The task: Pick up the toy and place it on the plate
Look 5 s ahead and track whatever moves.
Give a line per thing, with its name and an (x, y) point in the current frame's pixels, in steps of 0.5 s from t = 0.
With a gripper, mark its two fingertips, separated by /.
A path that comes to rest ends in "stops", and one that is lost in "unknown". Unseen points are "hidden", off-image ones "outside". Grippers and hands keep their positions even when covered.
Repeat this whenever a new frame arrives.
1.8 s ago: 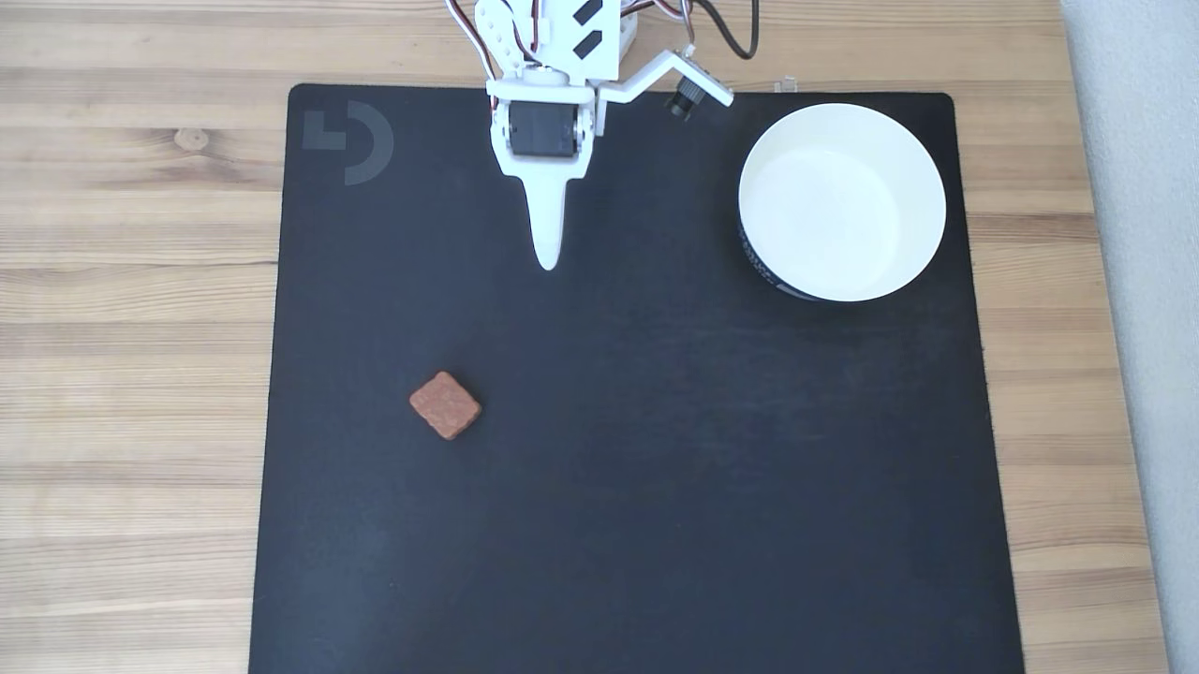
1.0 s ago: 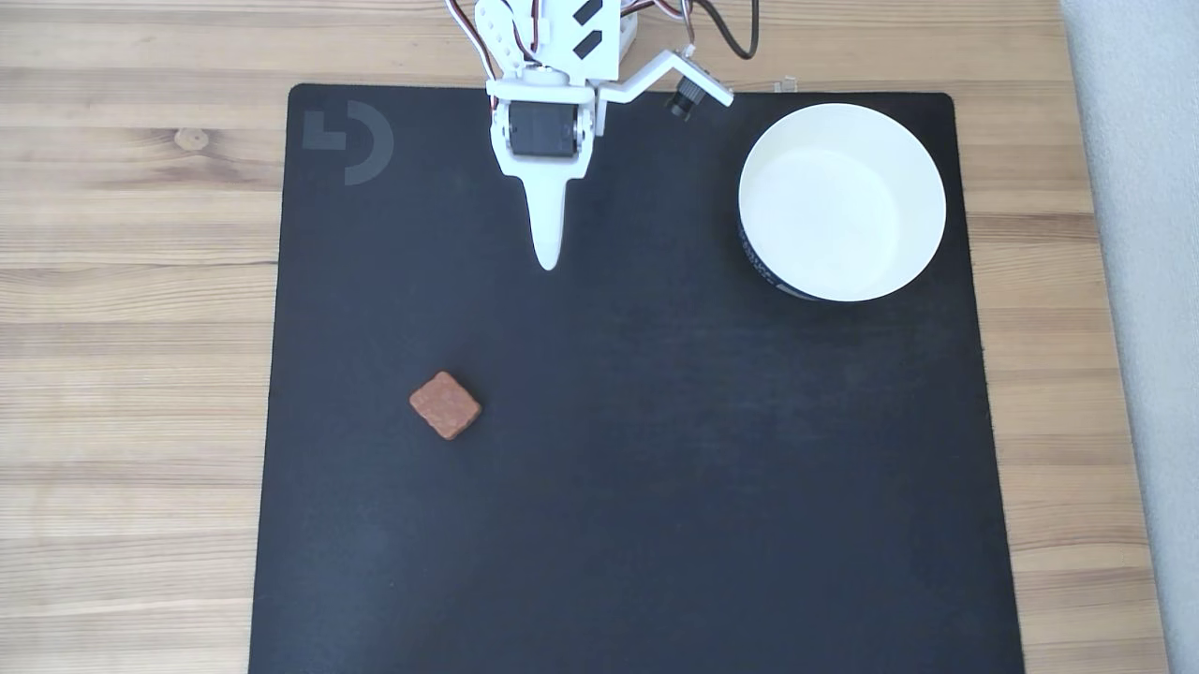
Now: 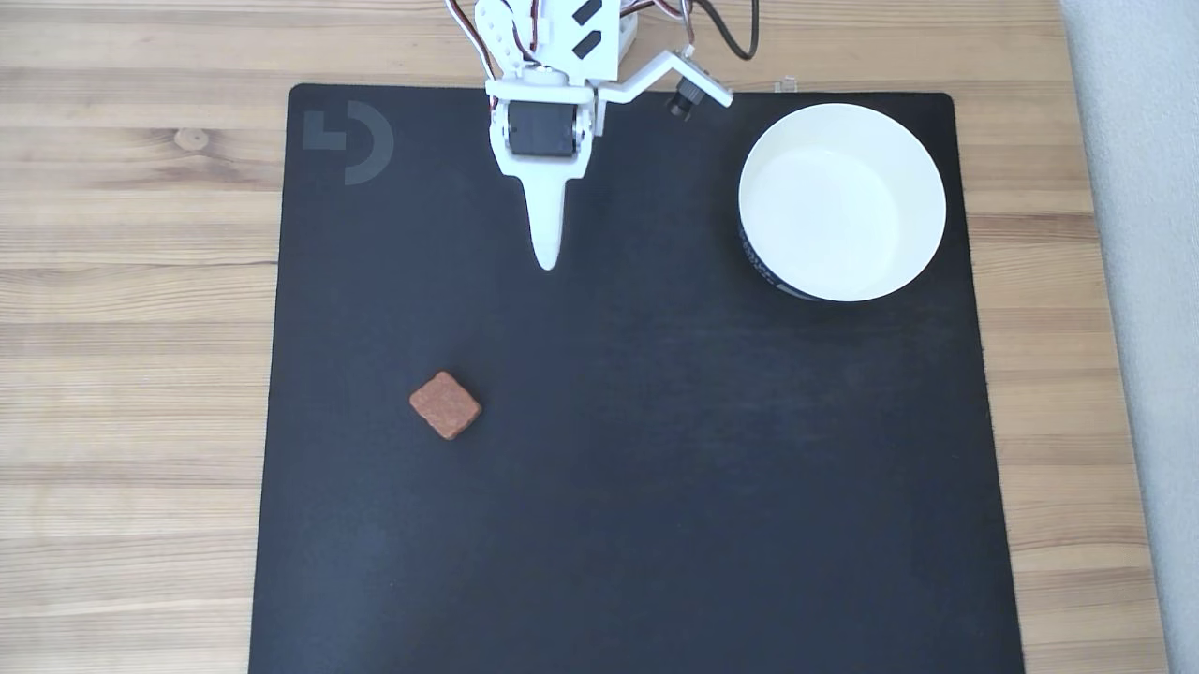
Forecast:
gripper: (546, 265)/(546, 265) (546, 265)/(546, 265) (546, 265)/(546, 265) (546, 265)/(546, 265) (540, 249)/(540, 249) (470, 303)/(470, 304) (421, 376)/(421, 376) (425, 409)/(425, 409) (431, 393)/(424, 403) (434, 360)/(385, 429) (436, 360)/(377, 422)

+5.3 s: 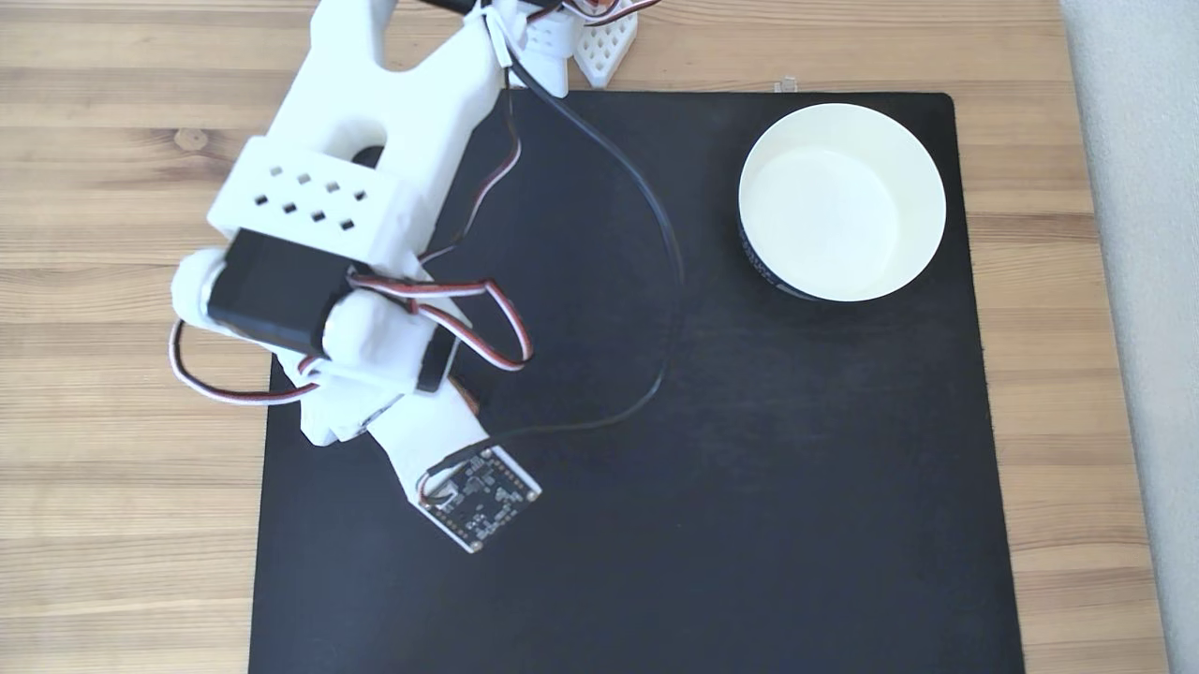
brown square toy: (446, 404) hidden hidden hidden hidden hidden hidden (733, 392) (924, 245) (863, 235) (798, 240)
gripper: (438, 363)/(365, 408) (456, 388)/(384, 431) (464, 388)/(394, 431) (480, 378)/(416, 420) (485, 378)/(428, 415) (476, 390)/(461, 400) (535, 454)/(518, 469) (754, 388)/(742, 408) (930, 244)/(933, 258) (828, 188)/(827, 201) (819, 185)/(817, 208)

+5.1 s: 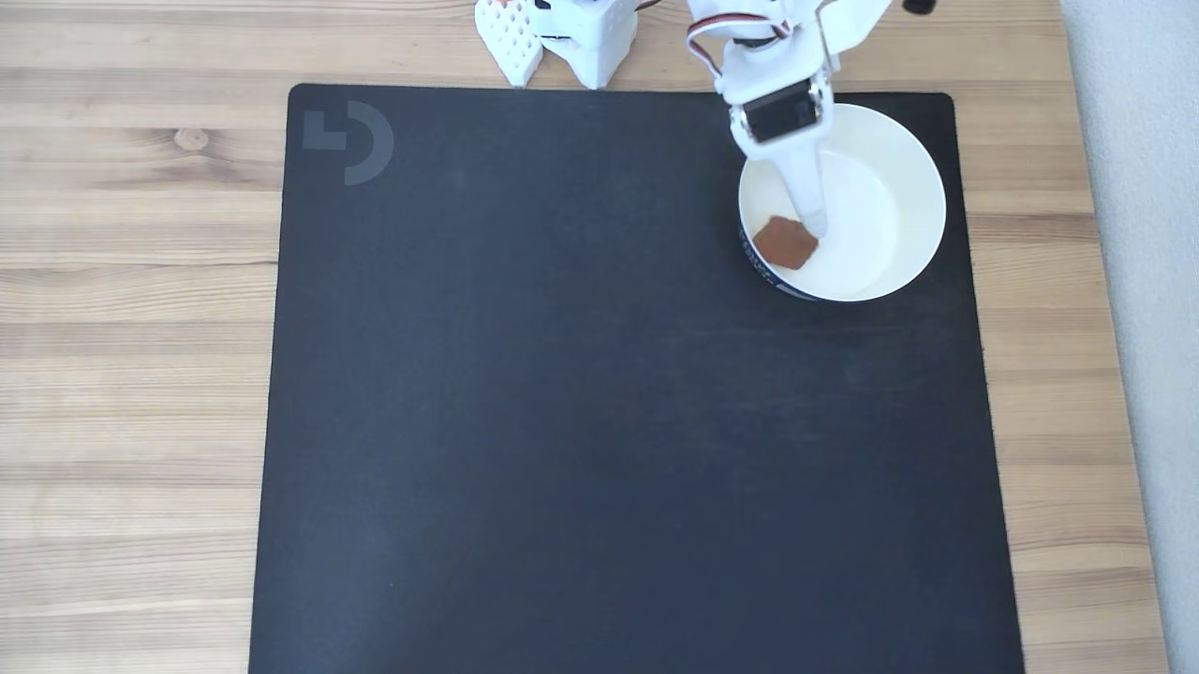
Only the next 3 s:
brown square toy: (785, 241) (830, 249) stops
gripper: (821, 183)/(819, 214) (817, 188)/(815, 214) (700, 248)/(699, 249) (552, 285)/(551, 285) (560, 277)/(560, 277) (562, 265)/(562, 265) (559, 265)/(559, 265)

